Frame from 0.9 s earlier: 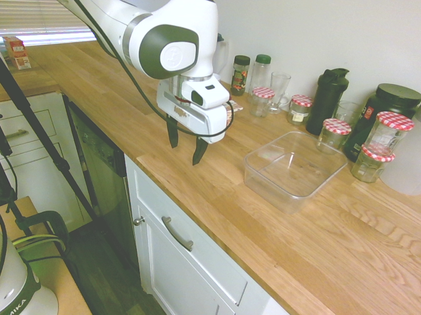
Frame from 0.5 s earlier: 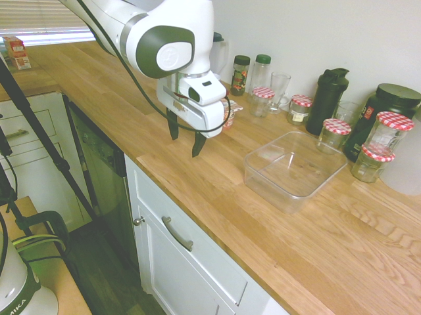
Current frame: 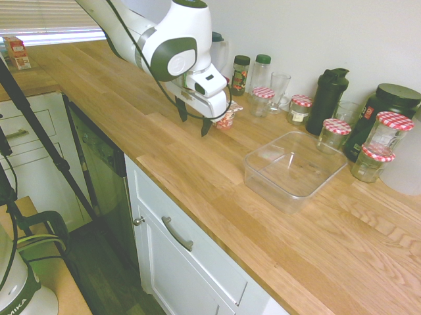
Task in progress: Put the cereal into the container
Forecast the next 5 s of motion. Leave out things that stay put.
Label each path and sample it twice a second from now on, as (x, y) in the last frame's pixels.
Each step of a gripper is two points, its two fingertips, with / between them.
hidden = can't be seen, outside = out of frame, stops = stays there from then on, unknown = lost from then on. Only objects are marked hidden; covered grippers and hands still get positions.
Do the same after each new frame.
red and white cereal cup: (225, 114) (225, 114) (225, 113) (225, 113) (225, 111) (226, 110) (233, 104) (263, 116) (277, 148) (282, 169) (285, 171)
gripper: (206, 131)/(188, 118) (220, 122)/(201, 112) (227, 118)/(208, 110) (234, 118)/(215, 111) (233, 116)/(214, 109) (231, 115)/(216, 109) (236, 108)/(222, 101) (268, 111)/(250, 100) (283, 154)/(265, 140) (288, 178)/(271, 163) (292, 178)/(275, 165)

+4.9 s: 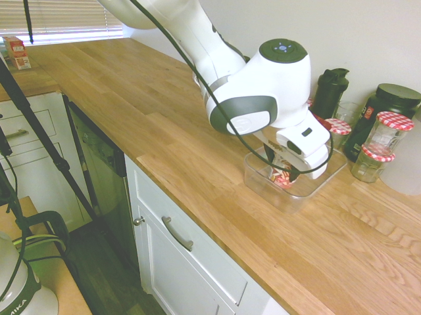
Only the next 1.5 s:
gripper: (291, 177)/(274, 164) (292, 178)/(275, 165) (294, 182)/(274, 167) (305, 158)/(279, 140)

